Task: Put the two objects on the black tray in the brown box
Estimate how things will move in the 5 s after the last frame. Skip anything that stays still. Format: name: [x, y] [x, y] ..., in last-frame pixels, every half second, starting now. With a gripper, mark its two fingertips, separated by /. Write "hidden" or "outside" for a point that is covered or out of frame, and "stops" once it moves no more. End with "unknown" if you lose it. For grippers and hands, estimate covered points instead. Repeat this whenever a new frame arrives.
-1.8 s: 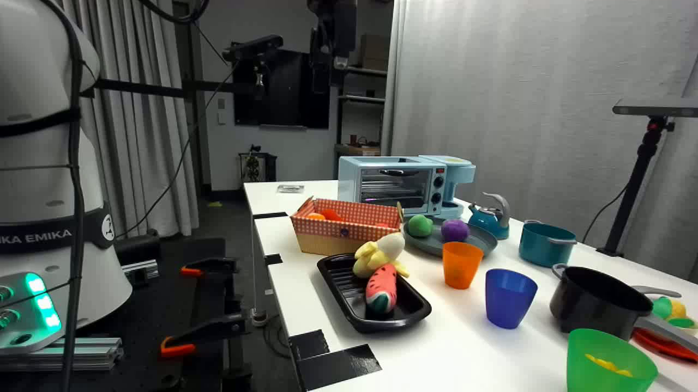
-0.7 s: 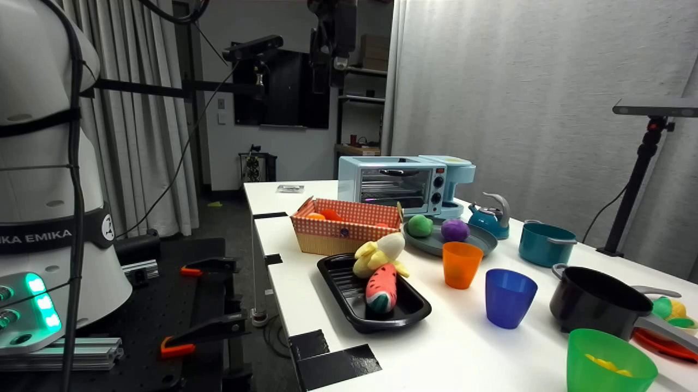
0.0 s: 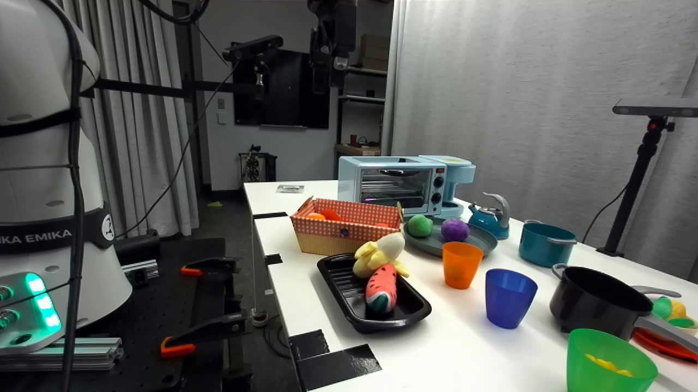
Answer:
gripper: [337, 87]/[321, 92] [337, 87]/[321, 92] [337, 91]/[320, 96] [349, 112]/[330, 114] [369, 146]/[349, 143] [379, 172]/[358, 165] [384, 195]/[363, 185] [386, 216]/[365, 203] [391, 231]/[371, 217] [393, 243]/[372, 228] [397, 247]/[377, 232]

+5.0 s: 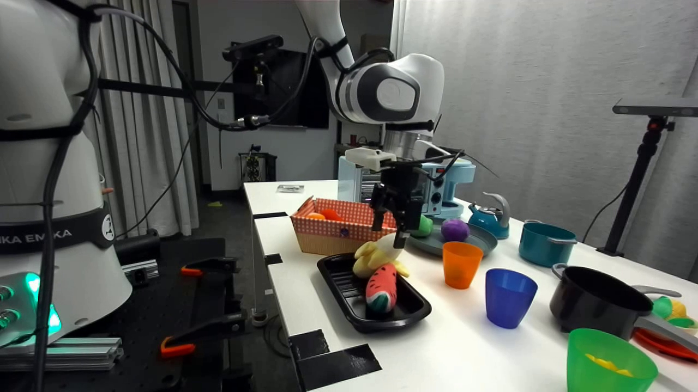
yellow plush peeled banana: [380, 255] [380, 255] [378, 255] [384, 245] [396, 203] [384, 186] [372, 171] [367, 187] [364, 212] stops
gripper: [397, 247]/[377, 232] [400, 253]/[380, 237] [394, 255]/[384, 246] [395, 241]/[391, 239] [406, 195]/[402, 194] [398, 164]/[394, 164] [379, 162]/[376, 162] [377, 167]/[366, 165] [382, 167]/[358, 163] [387, 168]/[362, 163] [395, 177]/[370, 171]

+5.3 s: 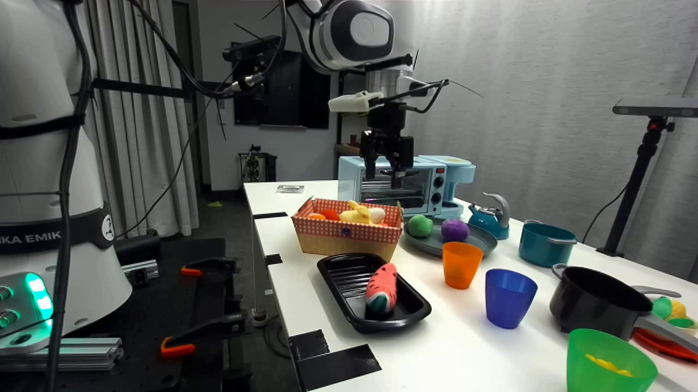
plush watermelon slice: [381, 290] [381, 290] [381, 290] [381, 290] [381, 290] [381, 290] [381, 290] [381, 290] [381, 290] [378, 288] [383, 274]
gripper: [395, 188]/[372, 179] [391, 205]/[366, 194] [387, 222]/[358, 208] [389, 241]/[356, 224] [390, 254]/[356, 236] [392, 267]/[359, 247] [393, 276]/[360, 256] [393, 283]/[360, 262] [389, 291]/[357, 269] [385, 293]/[364, 277] [380, 288]/[375, 284]

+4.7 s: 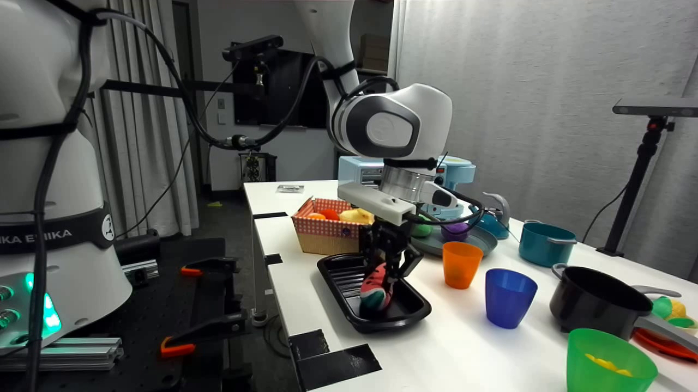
plush watermelon slice: [377, 287] [386, 267] [395, 246] [395, 212] [383, 189] [372, 184] [366, 188] [364, 193] [368, 201] [379, 215] [384, 221]
gripper: [384, 291]/[367, 280] [380, 286]/[376, 284] [393, 261]/[390, 259] [398, 212]/[394, 211] [386, 186]/[382, 186] [374, 183]/[370, 182] [368, 189]/[365, 188] [365, 193]/[362, 192] [372, 194]/[354, 190] [379, 192]/[347, 185] [386, 192]/[354, 185]

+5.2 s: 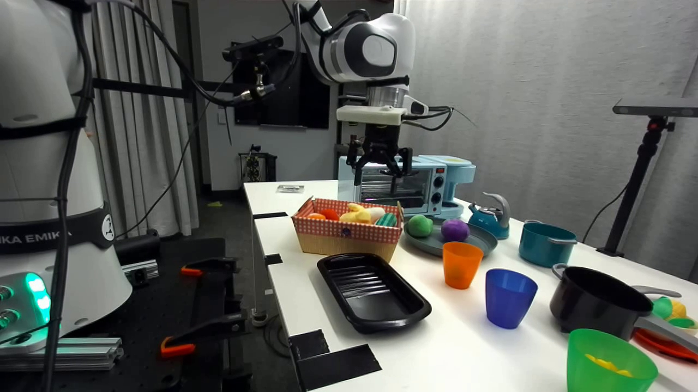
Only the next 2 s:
gripper: [392, 192]/[359, 185] [409, 193]/[374, 185] stops

